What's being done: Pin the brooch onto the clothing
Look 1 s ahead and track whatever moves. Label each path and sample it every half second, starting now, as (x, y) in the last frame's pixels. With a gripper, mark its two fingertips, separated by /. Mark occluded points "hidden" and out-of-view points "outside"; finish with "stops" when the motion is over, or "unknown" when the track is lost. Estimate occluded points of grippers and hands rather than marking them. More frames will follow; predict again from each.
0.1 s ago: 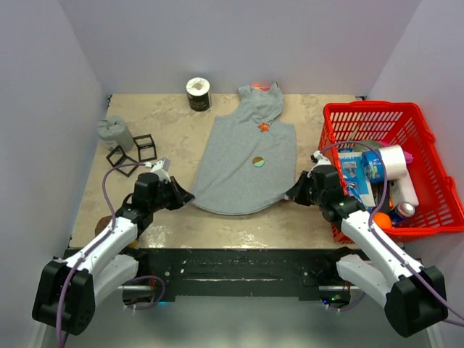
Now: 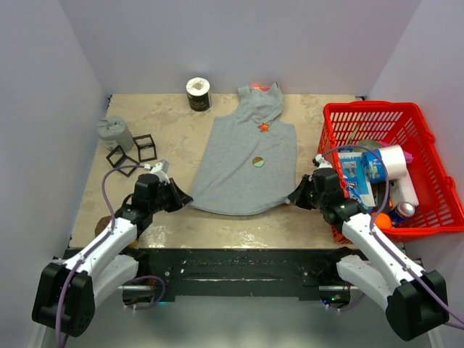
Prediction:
robot's left gripper: (191, 198)/(191, 198) (176, 207)/(195, 201) (162, 167)/(184, 163)
robot's right gripper: (290, 196)/(290, 196) (286, 202)/(299, 206) (285, 162)/(302, 165)

